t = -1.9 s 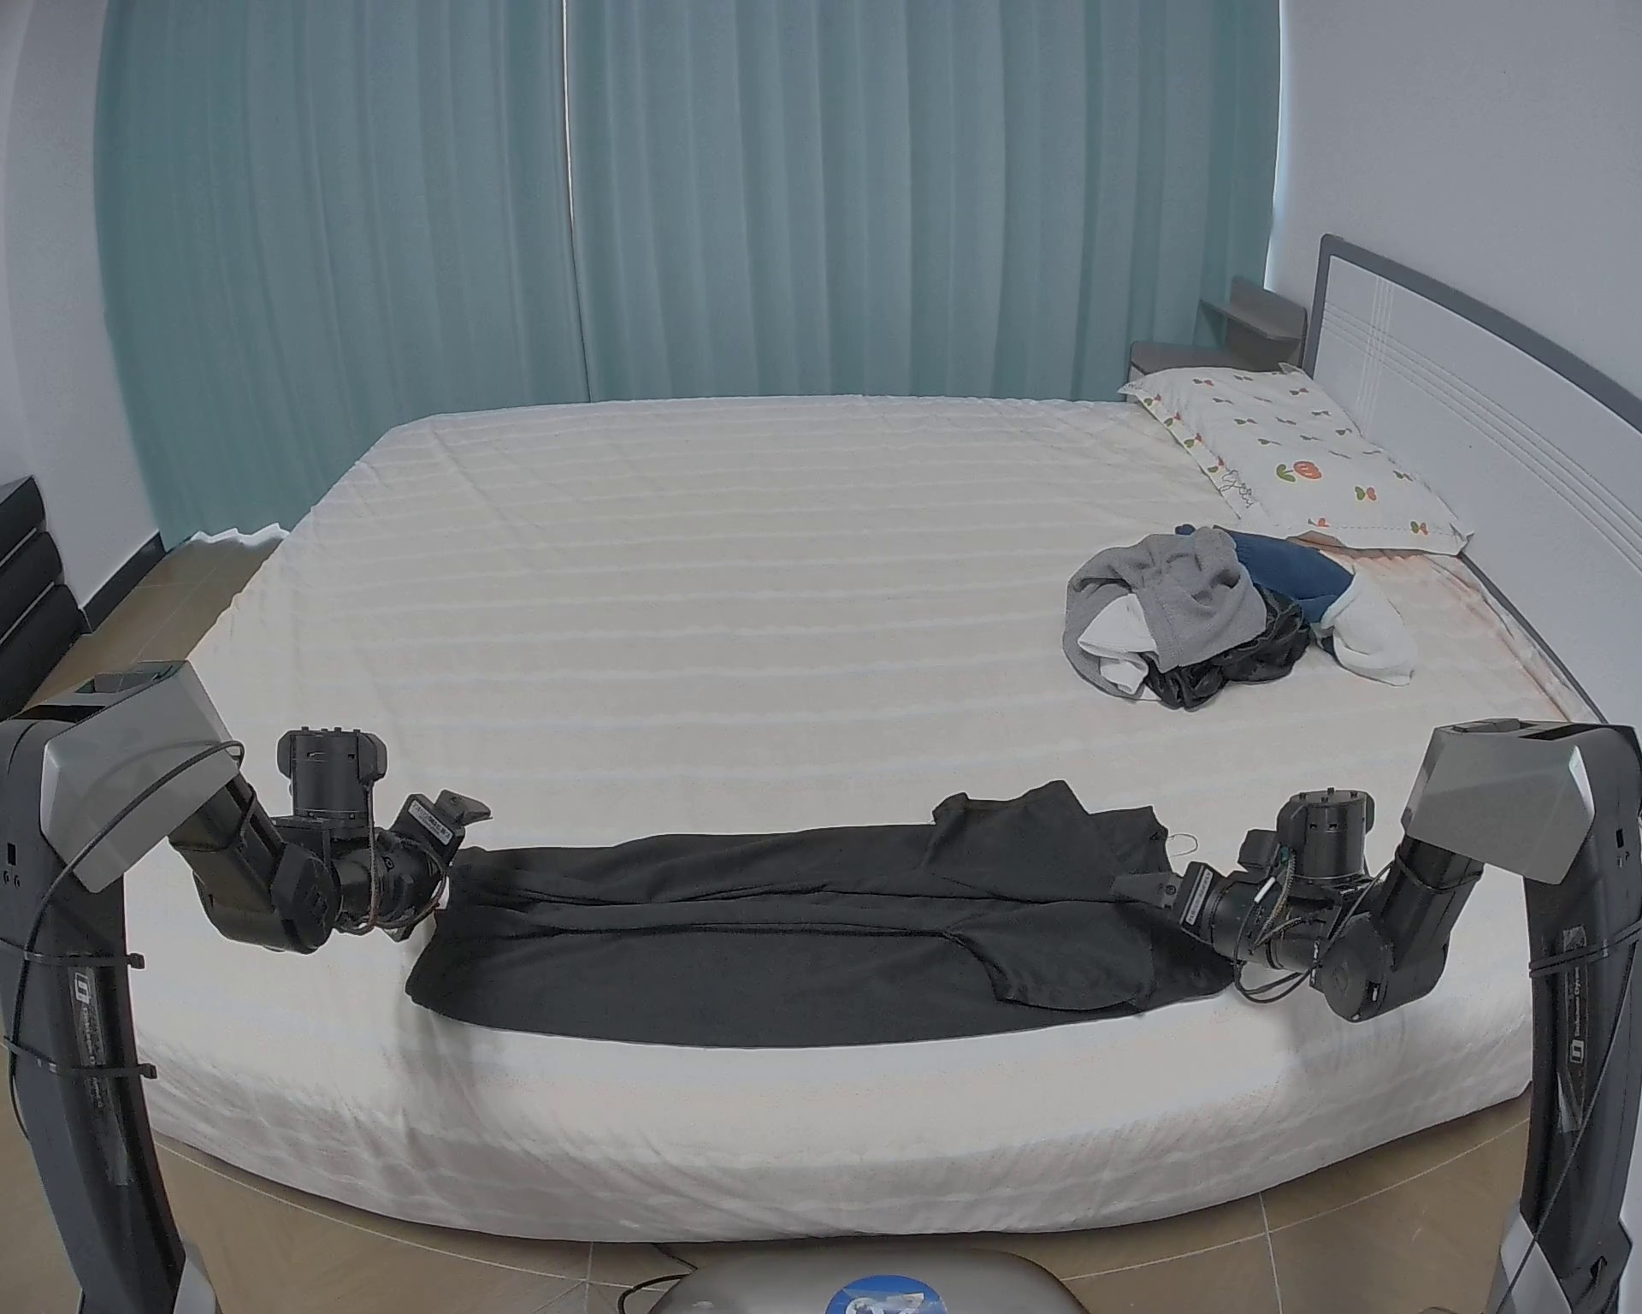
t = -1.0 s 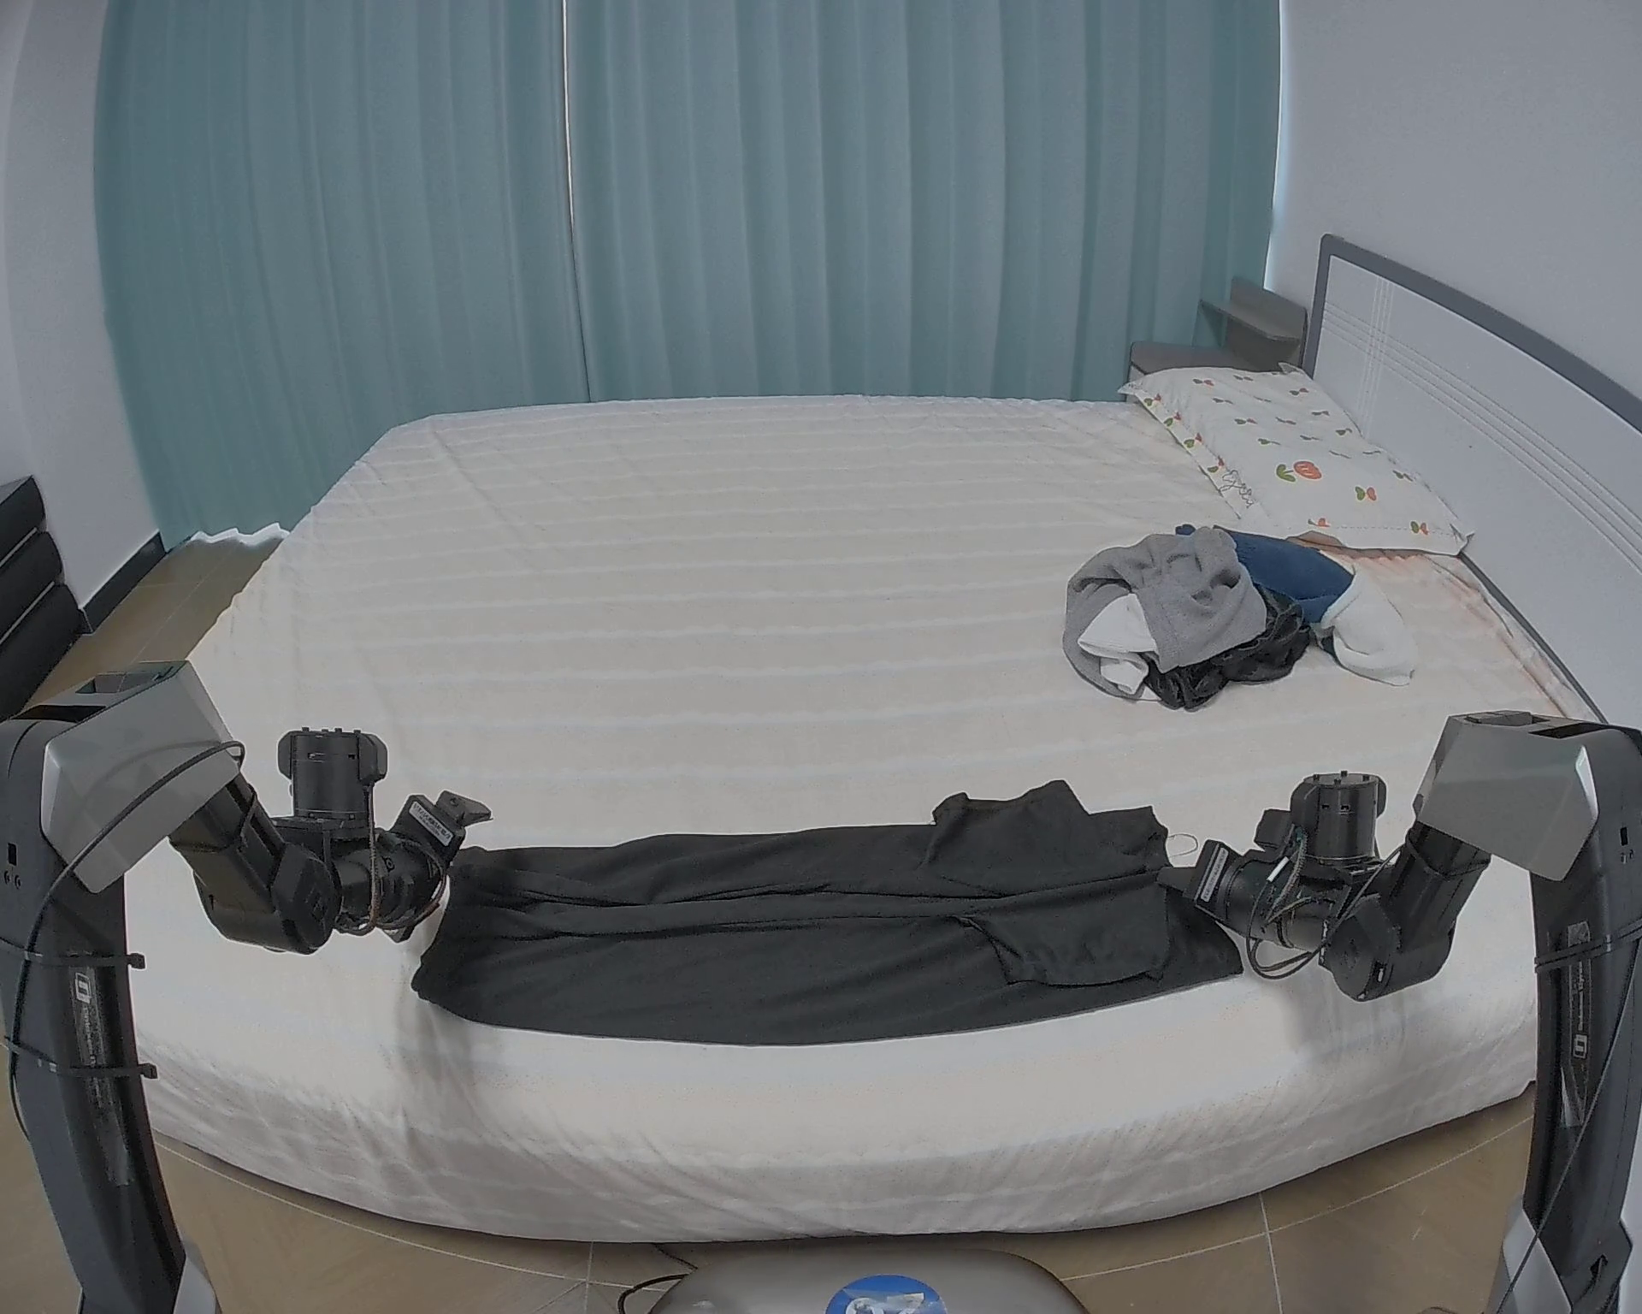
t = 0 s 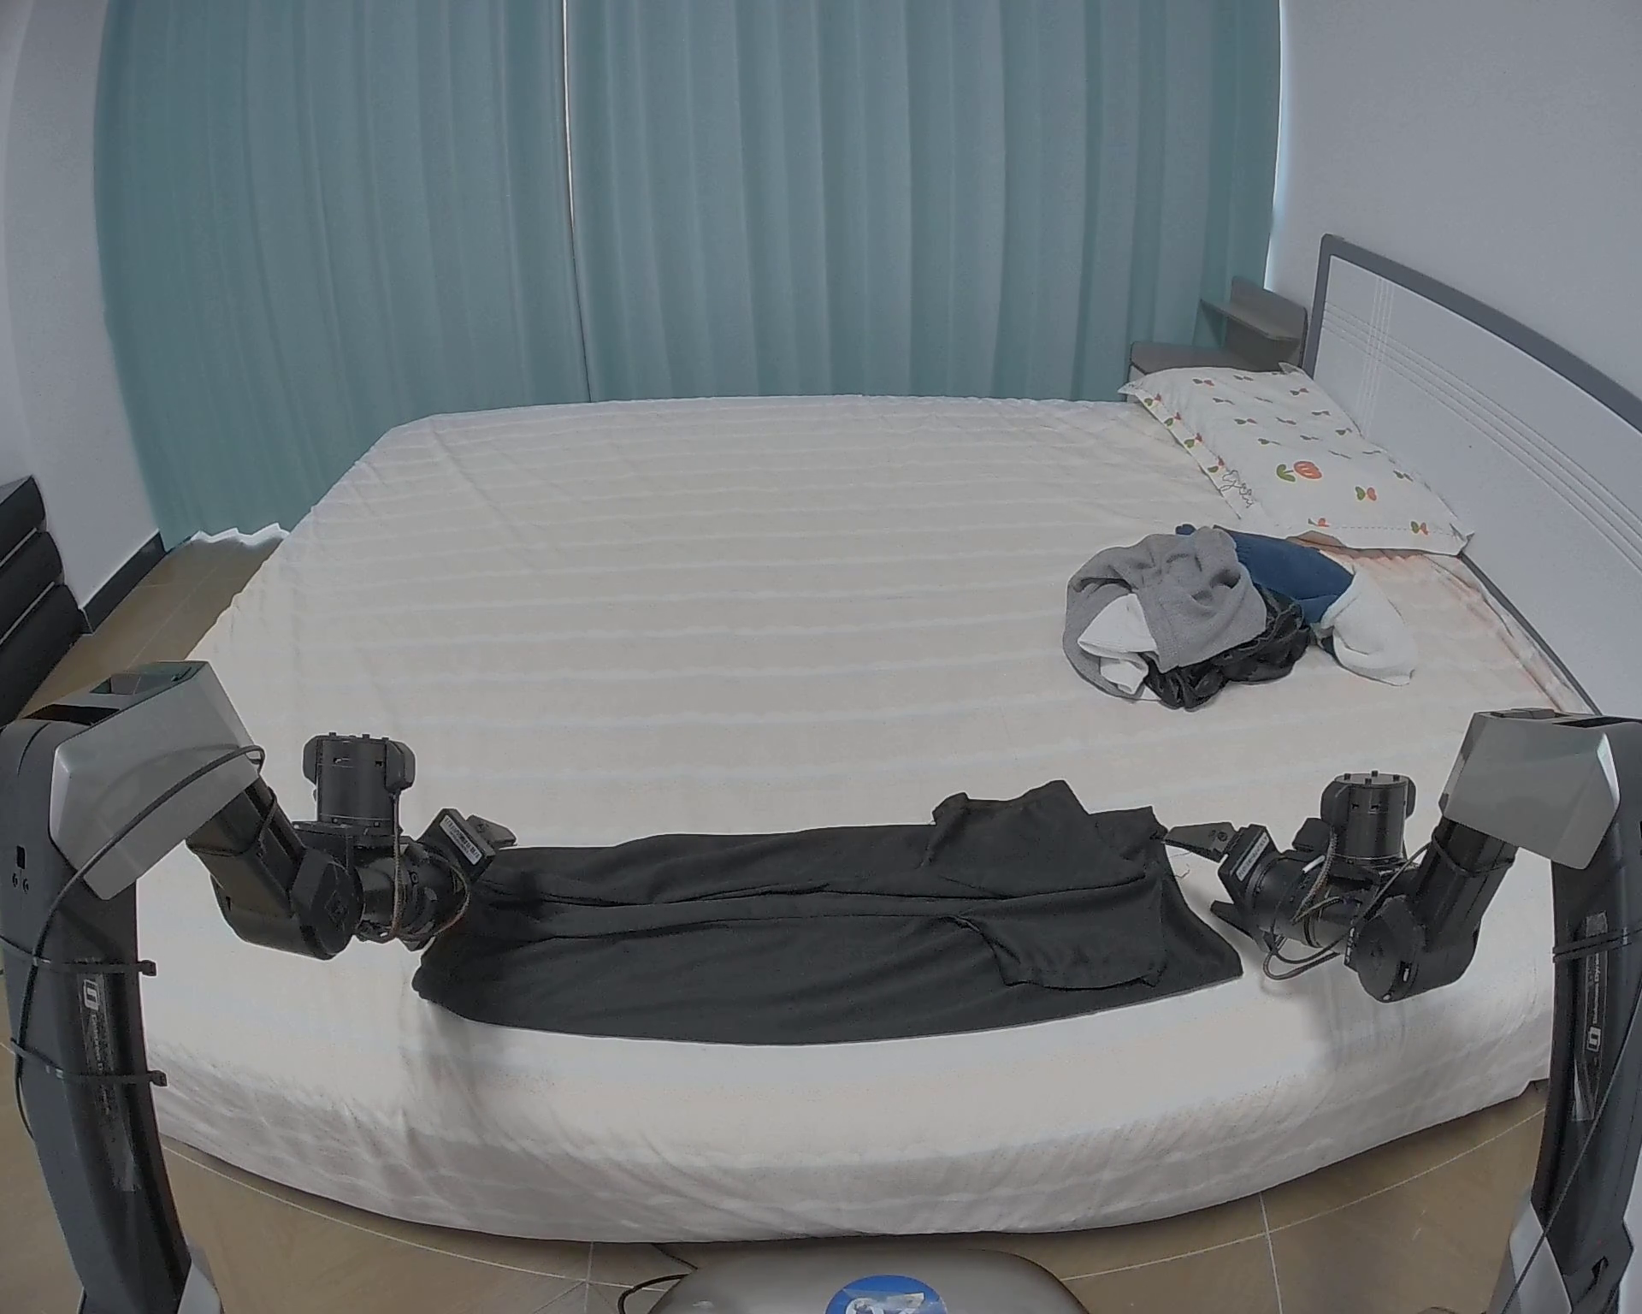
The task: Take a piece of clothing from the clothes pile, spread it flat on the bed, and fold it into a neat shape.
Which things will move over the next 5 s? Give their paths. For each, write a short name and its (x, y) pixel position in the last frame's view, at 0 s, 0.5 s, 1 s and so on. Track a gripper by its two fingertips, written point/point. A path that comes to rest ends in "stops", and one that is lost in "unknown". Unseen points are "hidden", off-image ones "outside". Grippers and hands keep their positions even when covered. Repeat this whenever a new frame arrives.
black T-shirt: (839, 927) (839, 927) (839, 927) (839, 927) (839, 937) (839, 954) (839, 958) (839, 960) (831, 958) (815, 955) (807, 957)
robot's left gripper: (458, 902)/(509, 838) (465, 923)/(470, 919) (461, 894)/(466, 890) (421, 899)/(487, 824) (417, 873)/(479, 793) (437, 897)/(512, 836) (433, 947)/(521, 907) (455, 937)/(503, 915) (459, 912)/(466, 908) (425, 889)/(432, 884) (413, 897)/(420, 892)

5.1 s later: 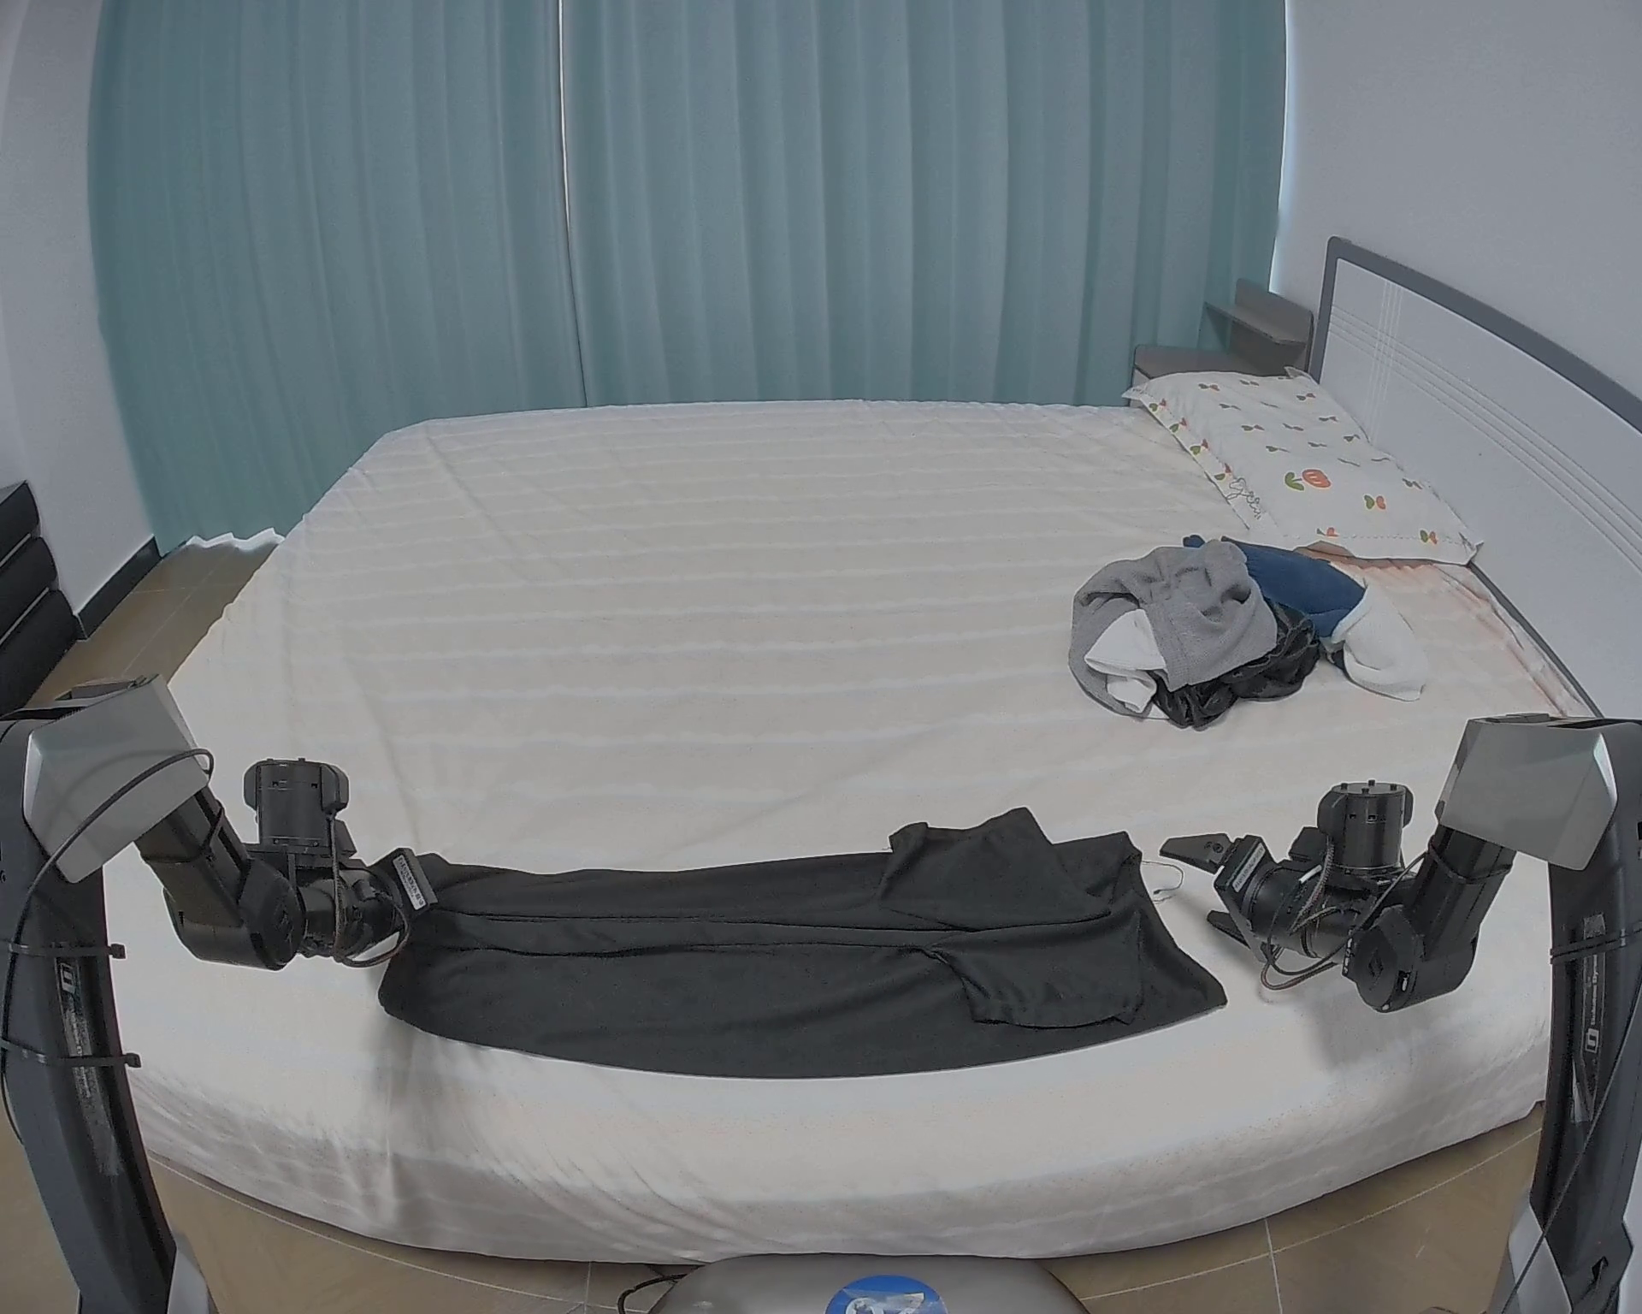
robot's left gripper: (414, 901)/(421, 896) (415, 941)/(494, 896) (452, 921)/(459, 917) (440, 897)/(447, 893) (449, 906)/(467, 897) (432, 932)/(517, 891) (447, 937)/(540, 900) (448, 935)/(540, 896) (470, 919)/(478, 917) (442, 894)/(449, 891) (443, 895)/(449, 893)

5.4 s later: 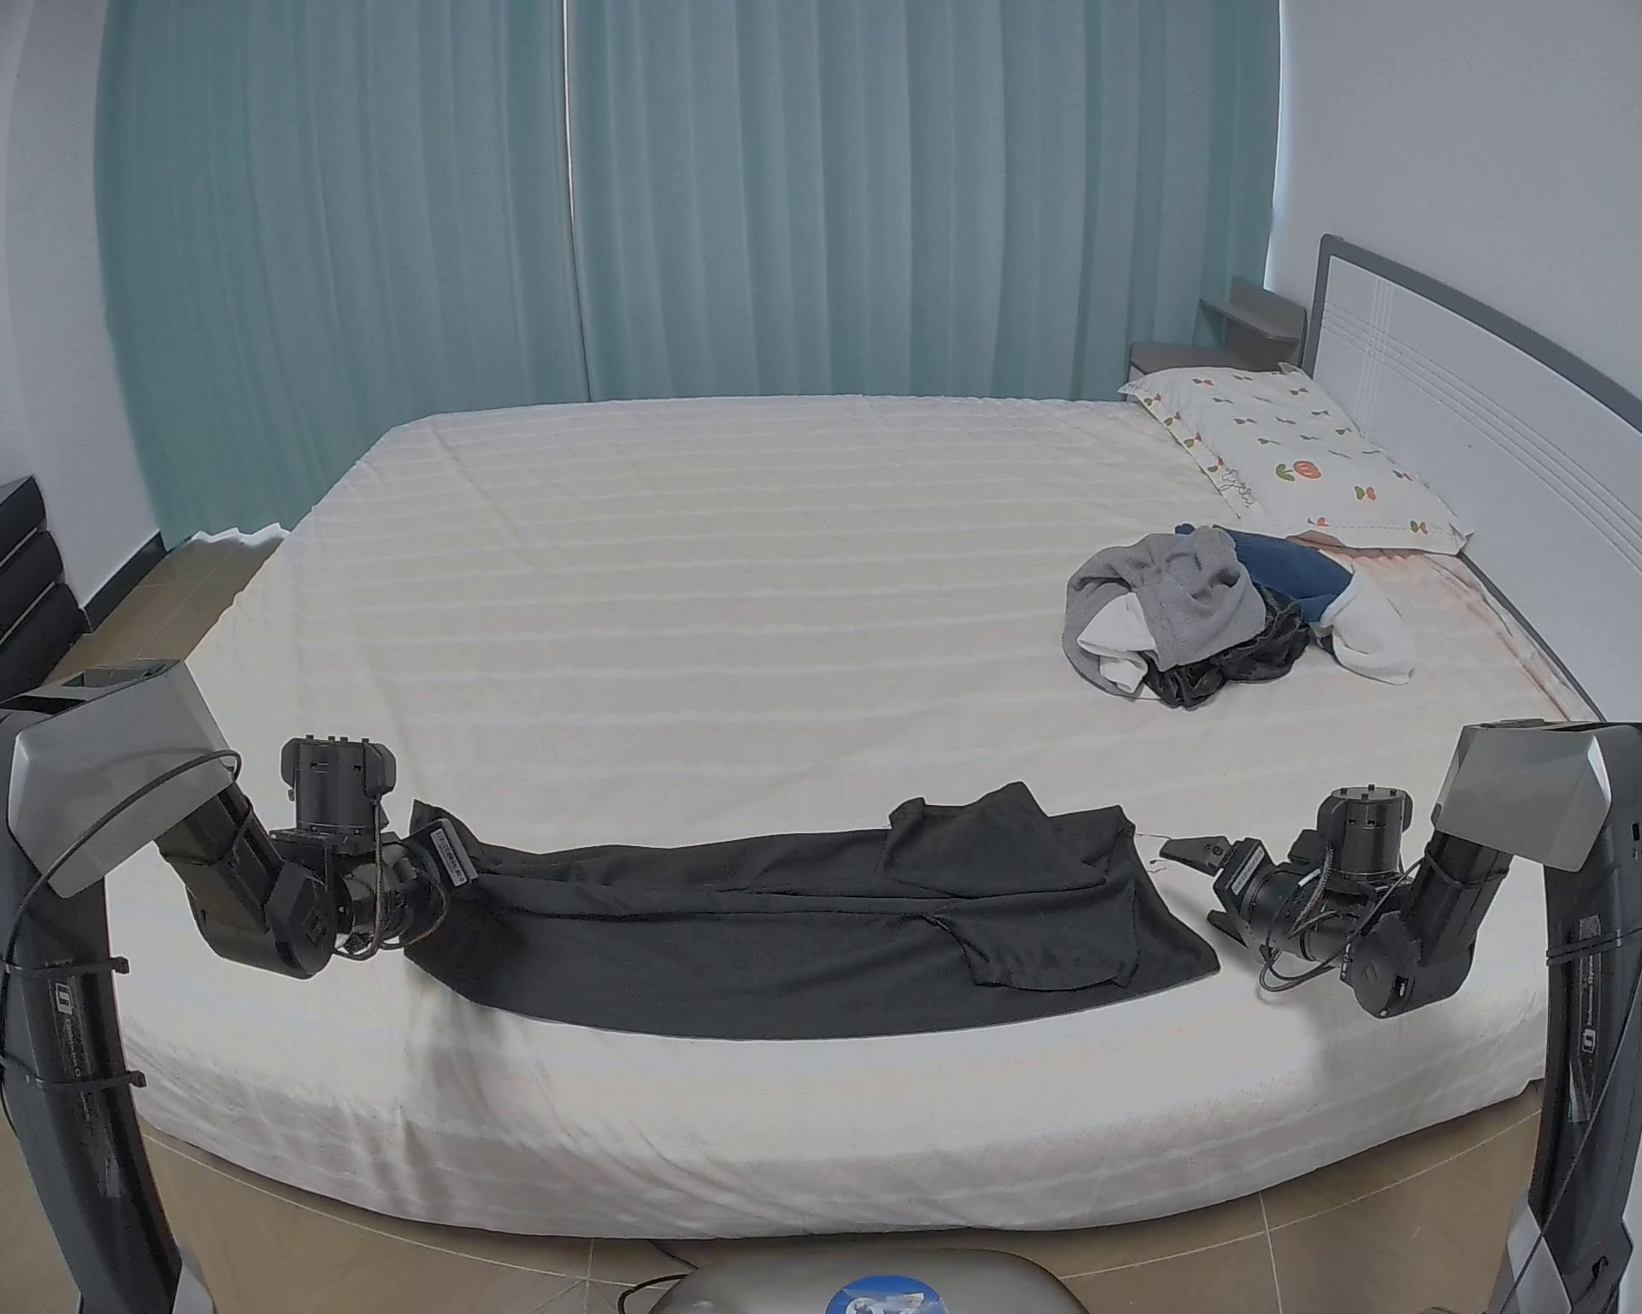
black T-shirt: (813, 921) (813, 919) (775, 919) (724, 921) (672, 923) (641, 924) (641, 924) (685, 926) (757, 929) (841, 934) (925, 938)
robot's left gripper: (448, 867)/(455, 863) (486, 859)/(493, 856) (532, 846)/(540, 843) (654, 822)/(664, 820) (743, 841)/(752, 838) (709, 865)/(824, 819) (598, 876)/(691, 798) (507, 885)/(559, 783) (491, 887)/(537, 786) (492, 892)/(540, 792) (492, 898)/(541, 798)
robot's right gripper: (1169, 839)/(1212, 906) (1172, 830)/(1214, 897) (1173, 834)/(1215, 900) (1173, 835)/(1215, 901) (1173, 836)/(1215, 902) (1172, 836)/(1215, 902) (1172, 837)/(1215, 903) (1172, 835)/(1214, 901) (1157, 821)/(1200, 887) (1089, 828)/(1151, 890) (1040, 878)/(1131, 920)

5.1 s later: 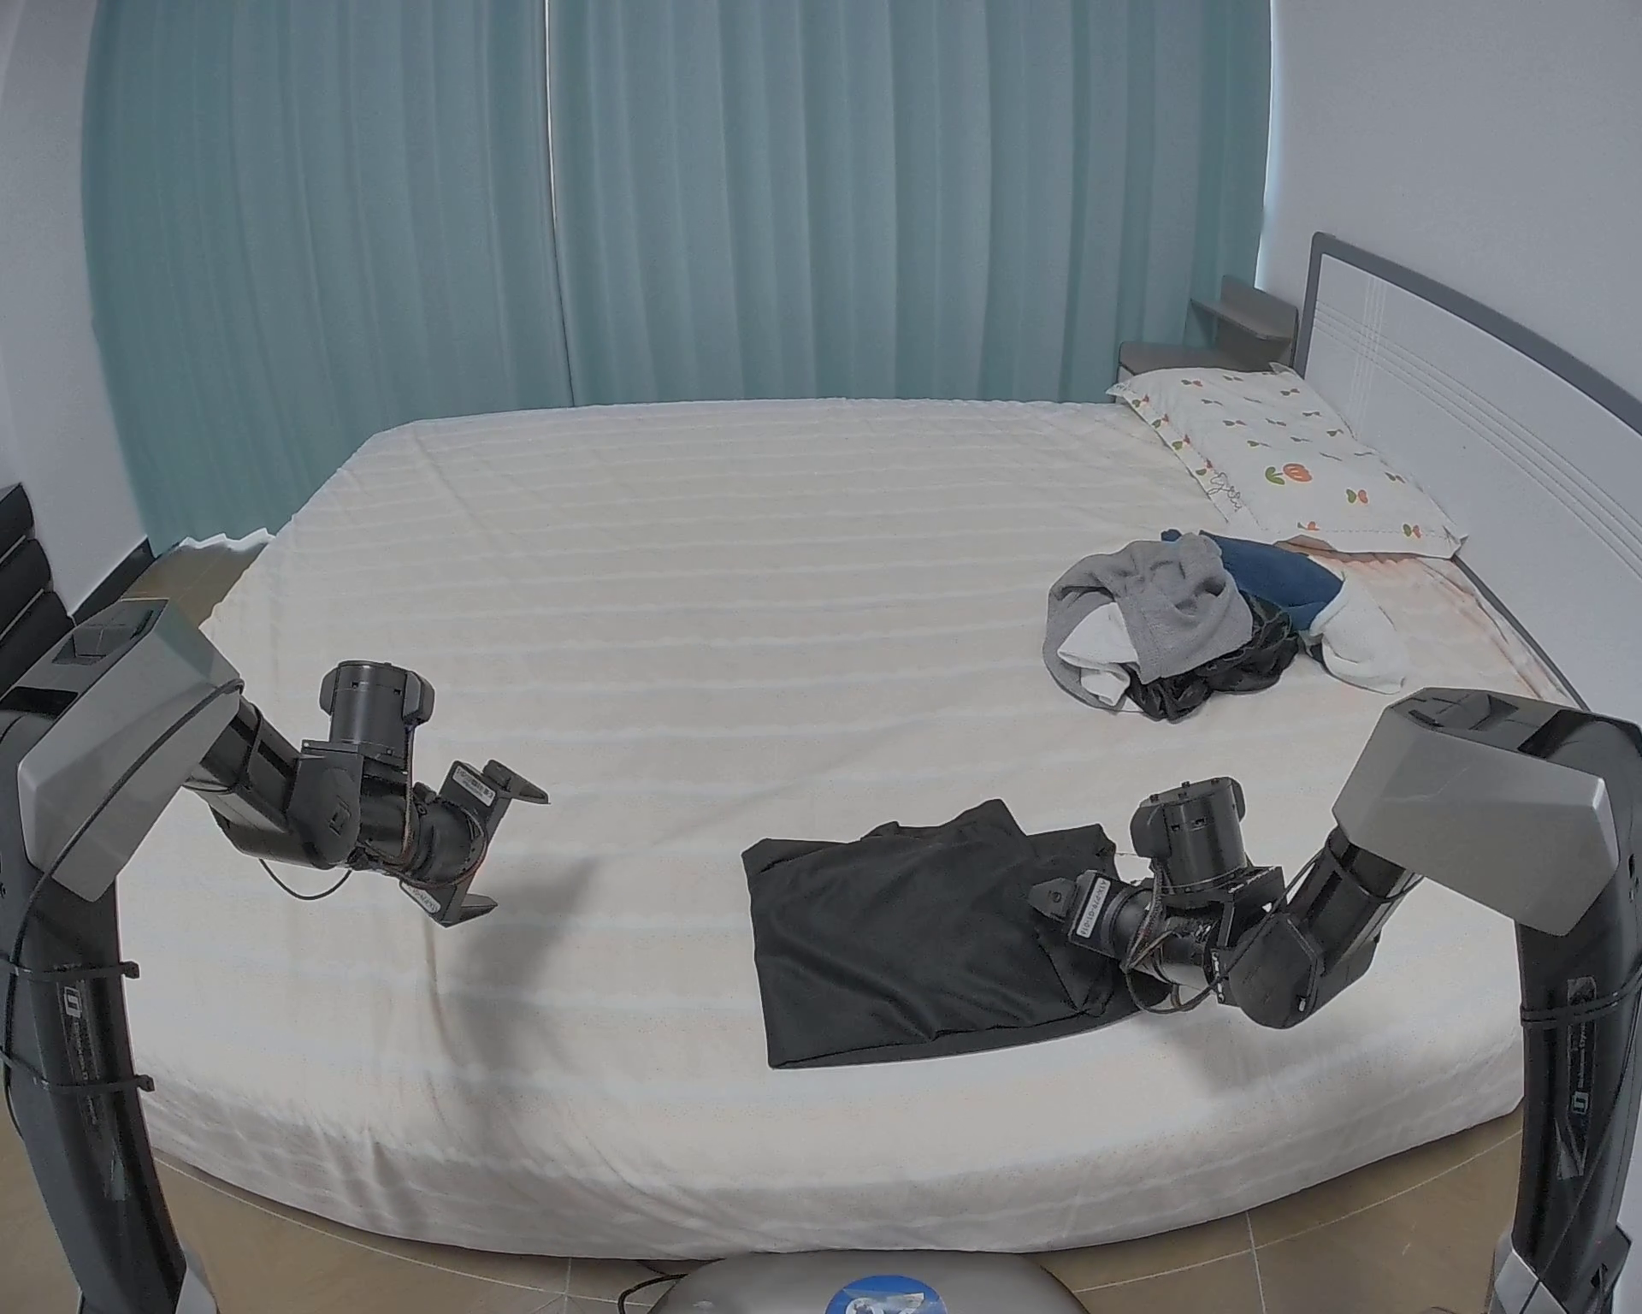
robot's right gripper: (1044, 882)/(1138, 921) (1055, 863)/(1156, 897) (1068, 914)/(1104, 924) (1142, 961)/(1148, 963) (1112, 911)/(1205, 940) (1106, 805)/(1174, 869) (1074, 839)/(1123, 886) (1109, 804)/(1112, 808) (1135, 790)/(1138, 794) (1137, 809)/(1141, 814) (1132, 803)/(1178, 873)

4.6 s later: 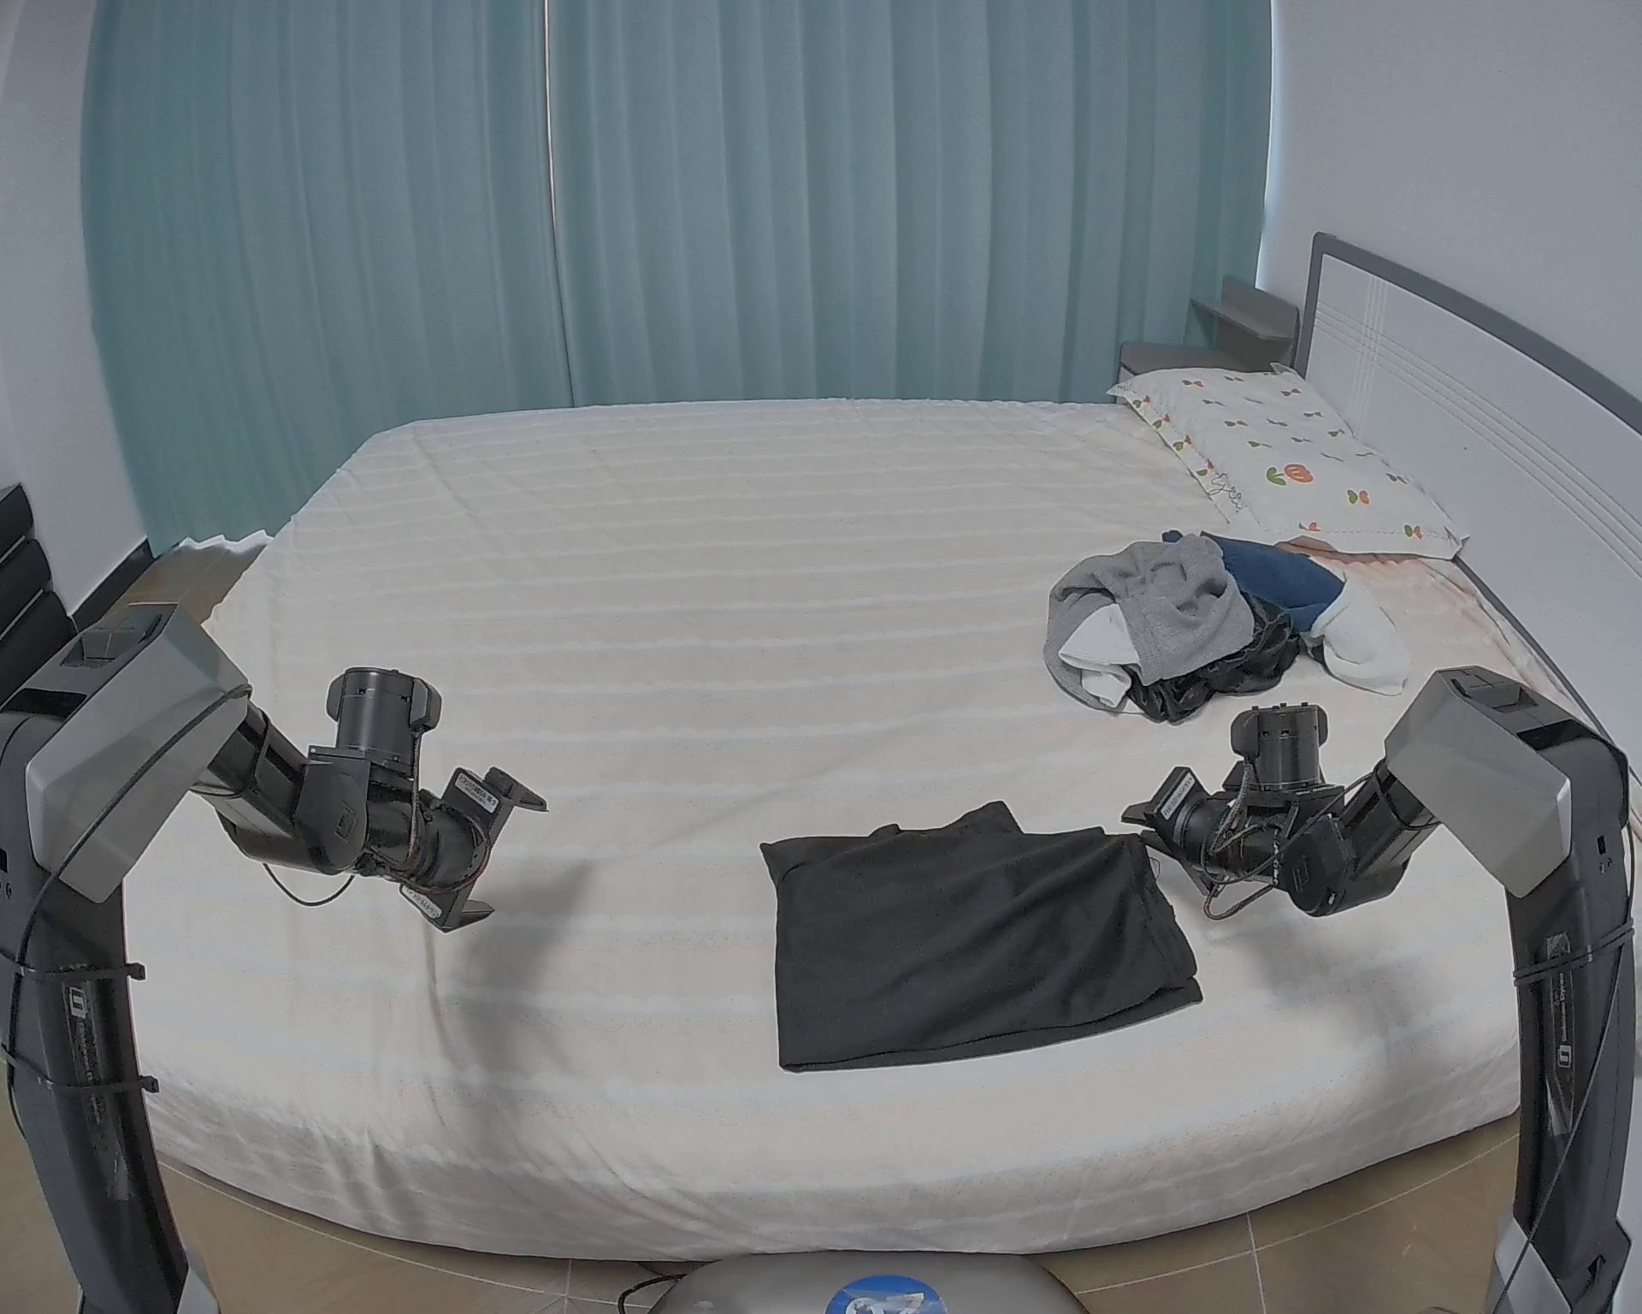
robot's right gripper: (1132, 804)/(1147, 824) (1135, 814)/(1181, 883) (1122, 897)/(1168, 929) (1174, 929)/(1178, 931) (1156, 930)/(1198, 952) (1149, 799)/(1196, 862) (1118, 804)/(1166, 864) (1130, 825)/(1147, 847) (1154, 807)/(1156, 810) (1153, 803)/(1165, 821) (1139, 869)/(1189, 920)

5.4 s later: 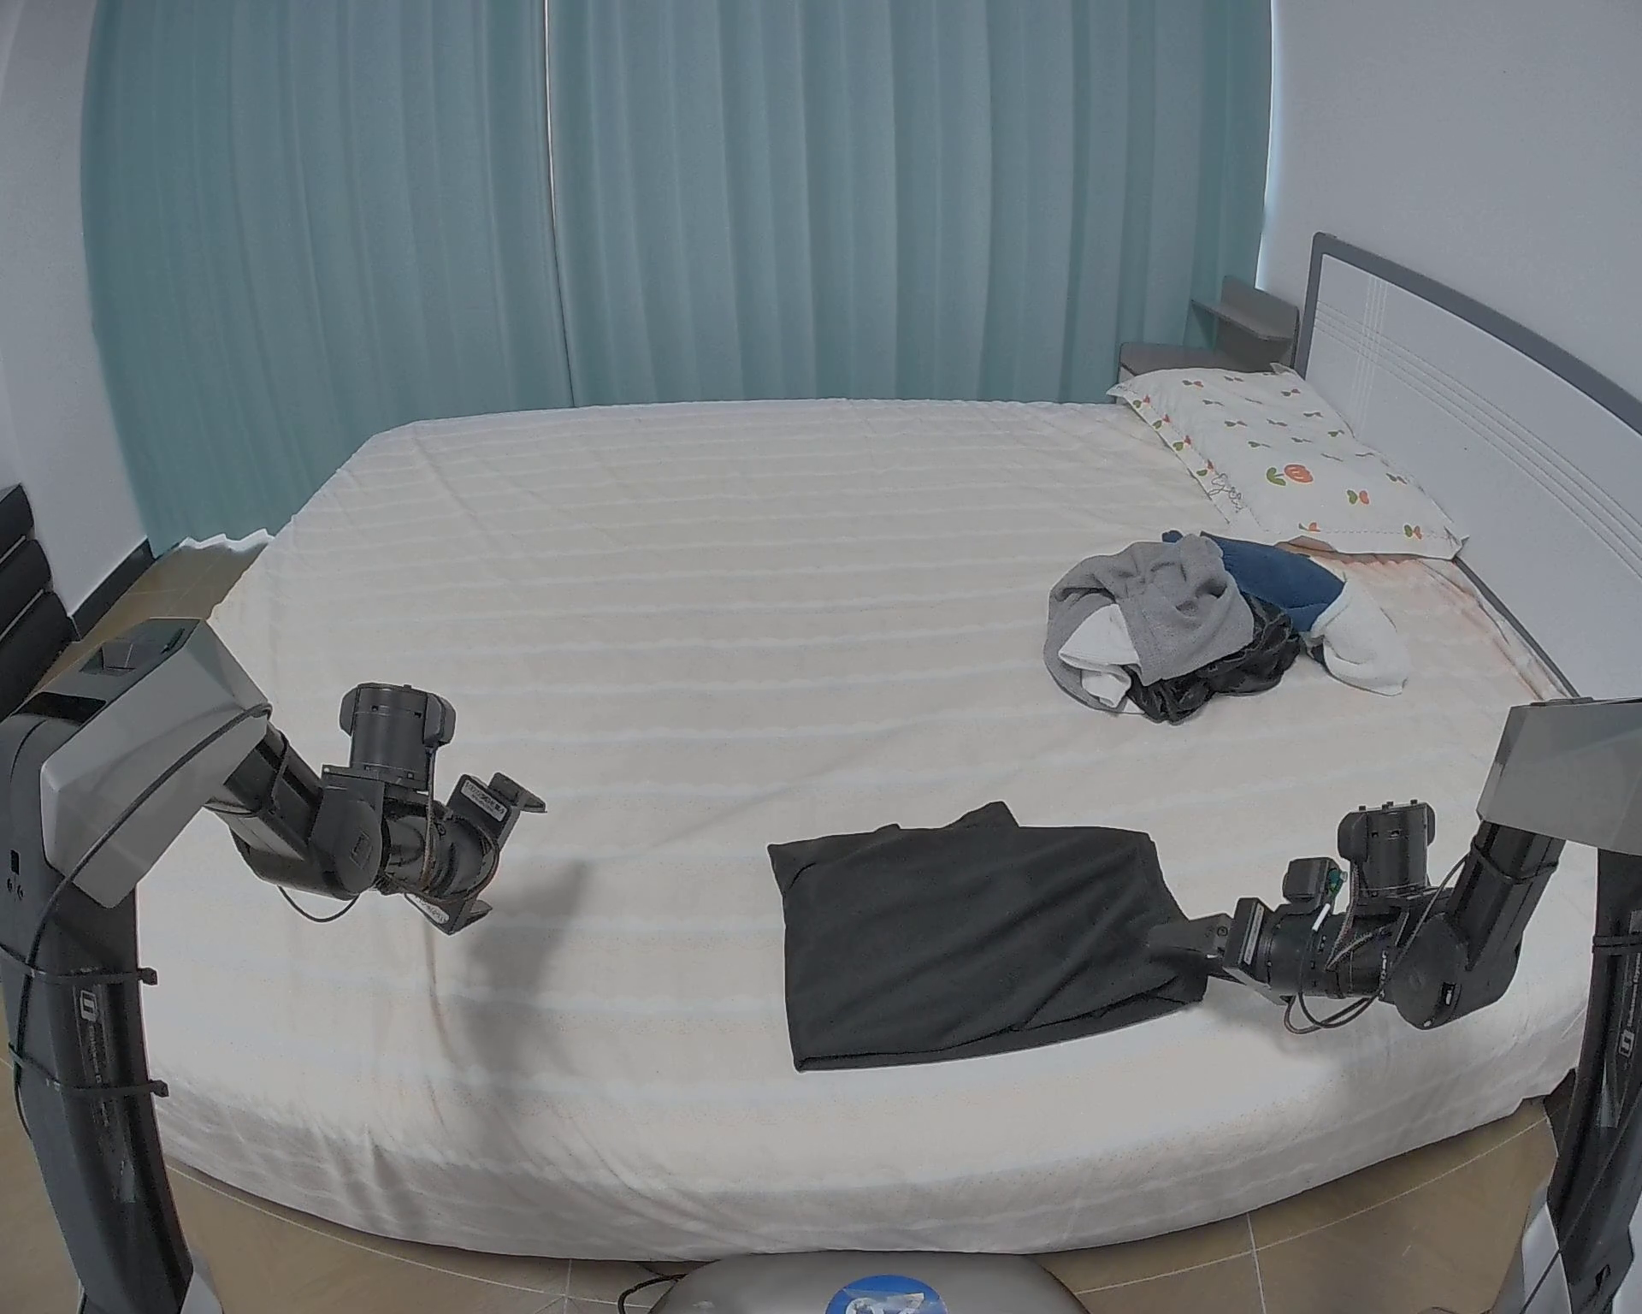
black T-shirt: (980, 937) (984, 937) (987, 939) (970, 939) (948, 939) (872, 939) (837, 952) stops
robot's left gripper: (491, 902)/(541, 807) (490, 902)/(541, 807) (491, 901)/(541, 806) (495, 902)/(545, 805) (543, 934)/(600, 841) (567, 932)/(624, 834) (571, 961)/(655, 893) (594, 957)/(688, 930) (615, 963)/(705, 930) (624, 947)/(709, 907) (656, 944)/(662, 942)
robot's right gripper: (1157, 923)/(1201, 952) (1207, 952)/(1210, 954) (1206, 973)/(1223, 977) (1203, 857)/(1247, 921) (1222, 802)/(1249, 879) (1212, 789)/(1235, 871) (1209, 789)/(1232, 871) stops

